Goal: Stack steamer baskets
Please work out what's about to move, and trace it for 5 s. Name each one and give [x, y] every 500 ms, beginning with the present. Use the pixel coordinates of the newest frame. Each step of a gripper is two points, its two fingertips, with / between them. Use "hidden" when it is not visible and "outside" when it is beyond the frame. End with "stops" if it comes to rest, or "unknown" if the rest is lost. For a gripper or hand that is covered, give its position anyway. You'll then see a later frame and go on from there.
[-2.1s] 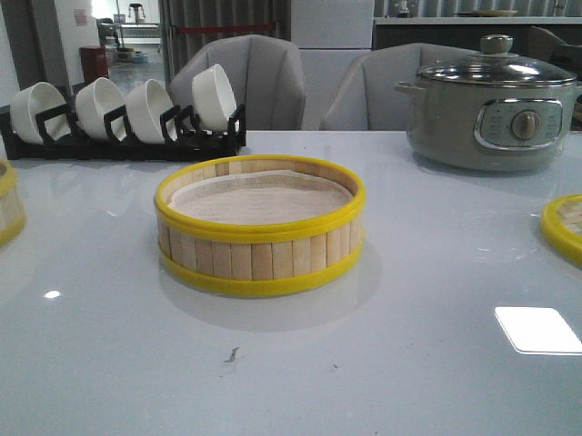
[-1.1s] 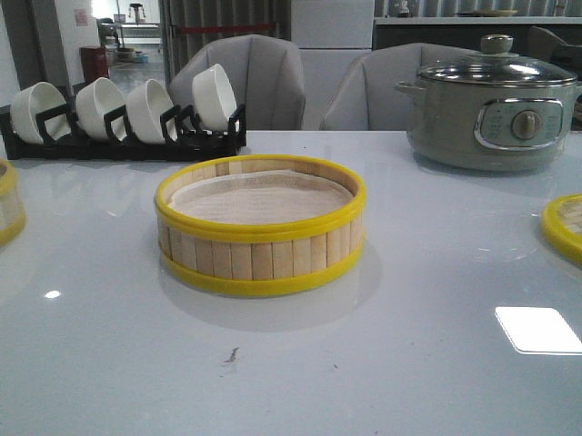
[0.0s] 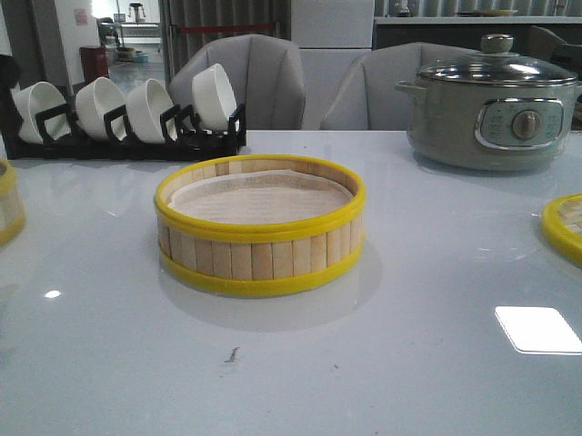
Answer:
bamboo steamer basket with yellow rims: [0, 203] [5, 167] [9, 131] [138, 119] [238, 155] [249, 171] [254, 172] [259, 173] stops
left gripper: [0, 133]/[15, 130] [33, 116]/[49, 113] [66, 99]/[83, 97] [218, 92]/[236, 87] [327, 141]/[346, 138] [340, 170]/[360, 169] [347, 174]/[367, 175] [351, 177]/[373, 179] [349, 164]/[377, 167] [347, 117]/[396, 123] outside

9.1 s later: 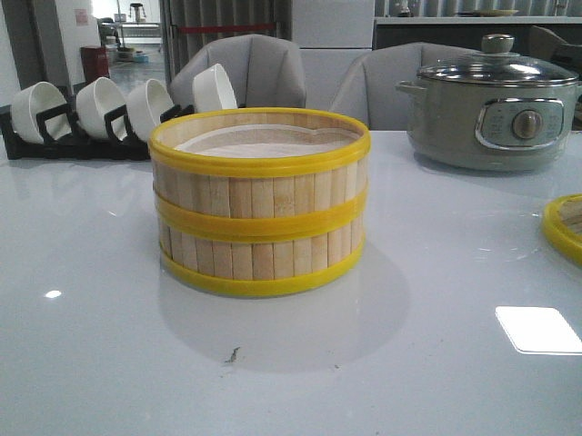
woven steamer lid with yellow rim: [580, 231] [580, 230] [580, 230] [580, 229] [549, 175] [515, 121] [464, 80] [323, 110] [261, 125] [259, 131] [259, 131]
right gripper: outside outside outside outside outside outside [450, 43]/[477, 41] [310, 74]/[336, 72] [247, 89]/[272, 88] [245, 93]/[270, 92] [239, 83]/[271, 80]

